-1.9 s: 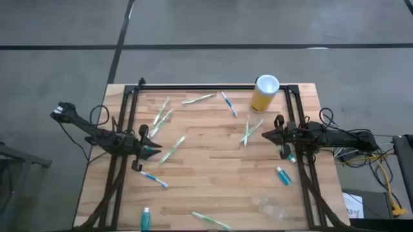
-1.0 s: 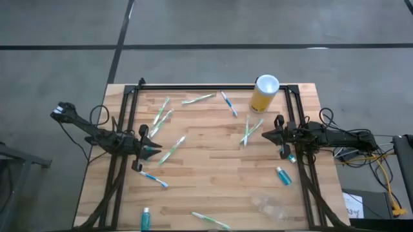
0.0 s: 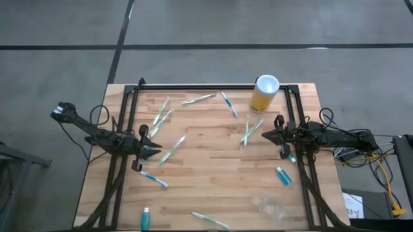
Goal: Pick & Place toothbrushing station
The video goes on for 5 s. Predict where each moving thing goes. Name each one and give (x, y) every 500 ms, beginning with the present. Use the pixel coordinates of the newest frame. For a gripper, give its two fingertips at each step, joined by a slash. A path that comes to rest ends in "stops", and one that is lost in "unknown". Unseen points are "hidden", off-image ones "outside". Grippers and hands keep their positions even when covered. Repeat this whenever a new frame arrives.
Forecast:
robot's right gripper: (262, 135)/(262, 135) (262, 135)/(262, 135) (262, 135)/(262, 135) (262, 135)/(262, 135) (262, 135)/(262, 135) (262, 135)/(262, 135) (262, 135)/(262, 135) (262, 135)/(262, 135) (264, 128)/(264, 128) (268, 129)/(268, 129) (279, 142)/(279, 142)

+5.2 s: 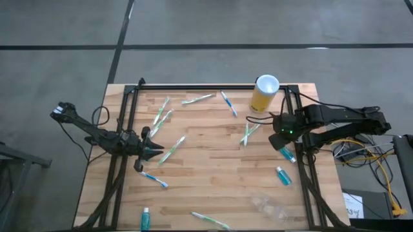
robot's right gripper: (281, 141)/(281, 141) (287, 145)/(287, 145) (290, 149)/(290, 149) (290, 152)/(292, 151) (286, 153)/(289, 152) (285, 155)/(288, 152) (287, 155)/(289, 152) (284, 155)/(286, 153) stops

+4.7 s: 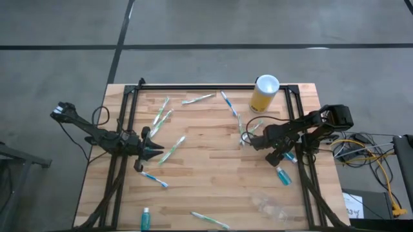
small blue mouthwash bottle: (288, 155) (287, 156) (277, 156) (261, 156) (246, 156) (238, 155) (236, 154) (233, 153) stops
robot's right gripper: (284, 157)/(289, 151) (283, 157)/(287, 152) (270, 157)/(274, 153) (244, 155)/(248, 153) (236, 157)/(240, 155) (235, 157)/(239, 154) (232, 154)/(235, 152) (227, 153)/(231, 149) (231, 148)/(236, 144) (243, 153)/(247, 147) (244, 158)/(248, 152)

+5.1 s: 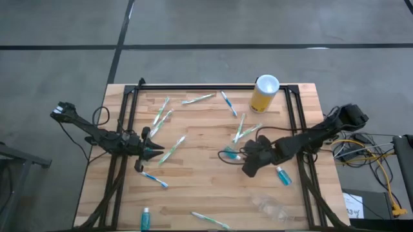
robot's right gripper: (243, 159)/(246, 153) (240, 161)/(244, 154) (239, 162)/(242, 156) (241, 159)/(246, 152) (242, 163)/(245, 156) (241, 162)/(244, 155) (238, 162)/(241, 156) (235, 162)/(238, 155) stops

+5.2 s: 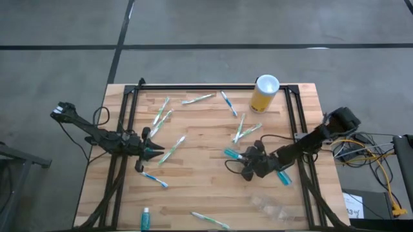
small blue mouthwash bottle: (233, 154) (244, 148) (261, 154) (281, 171) hidden hidden hidden hidden hidden hidden hidden
robot's right gripper: (237, 159)/(239, 156) (249, 153)/(251, 150) (269, 160)/(271, 157) (288, 176)/(291, 174) (291, 193)/(294, 190) (295, 203)/(298, 199) (283, 206)/(287, 203) (277, 208)/(280, 205) (273, 208)/(277, 205) (270, 205)/(274, 203) (269, 206)/(274, 203)

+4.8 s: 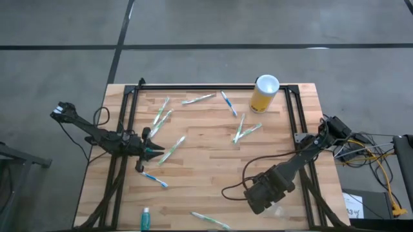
robot's right gripper: (269, 206)/(274, 203) (270, 205)/(275, 203) (274, 185)/(280, 182) (269, 176)/(275, 173) (267, 163)/(272, 158) (276, 156)/(280, 149) (272, 162)/(275, 155) (276, 163)/(280, 159) (282, 164)/(287, 160) (279, 169)/(284, 164) (277, 171)/(282, 167)

